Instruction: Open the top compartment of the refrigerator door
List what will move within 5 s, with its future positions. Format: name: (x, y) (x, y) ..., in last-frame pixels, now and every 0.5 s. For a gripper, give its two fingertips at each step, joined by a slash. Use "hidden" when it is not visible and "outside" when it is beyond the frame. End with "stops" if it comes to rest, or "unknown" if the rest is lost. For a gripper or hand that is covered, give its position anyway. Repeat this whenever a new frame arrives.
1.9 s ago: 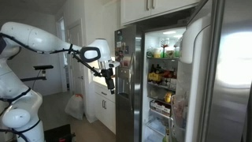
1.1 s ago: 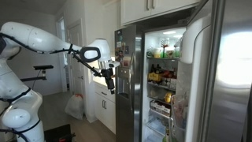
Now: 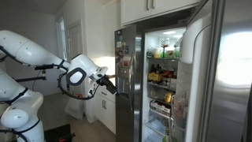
gripper: (119, 94)/(116, 89) (124, 82)/(121, 78) (122, 59)/(120, 58) (124, 57)/(124, 56) (124, 57)/(124, 57) (136, 62)/(136, 61) (149, 60)/(147, 58) (159, 62)/(156, 60) (166, 58)/(162, 57) (173, 59)/(168, 59) (172, 59)/(167, 57)

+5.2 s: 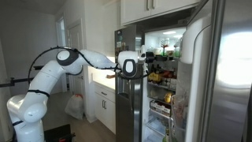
clear plastic compartment lid: (180, 47) (180, 47) (180, 47) (180, 47) (180, 47) (180, 47) (180, 47) (180, 47) (180, 46) (180, 42) (180, 37)
gripper: (172, 58)/(167, 57) (173, 56)/(169, 55) (174, 61)/(170, 59) (175, 63)/(170, 61) (175, 61)/(171, 59) (175, 60)/(171, 58) (175, 59)/(171, 57) (176, 59)/(172, 56) (176, 58)/(172, 55) (175, 50)/(171, 48) (174, 39)/(170, 39)

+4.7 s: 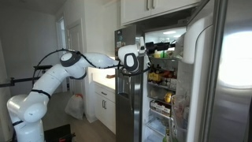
clear plastic compartment lid: (180, 40) (181, 35) (183, 32) (184, 31) stops
gripper: (174, 45)/(170, 43) (174, 36)/(171, 35) (174, 30)/(172, 30) (174, 29)/(172, 29) (174, 31)/(175, 31) (175, 32)/(176, 31) (175, 31)/(176, 30) (173, 18)/(173, 19) (167, 8)/(168, 12) (151, 3)/(153, 11) (141, 1)/(143, 9)

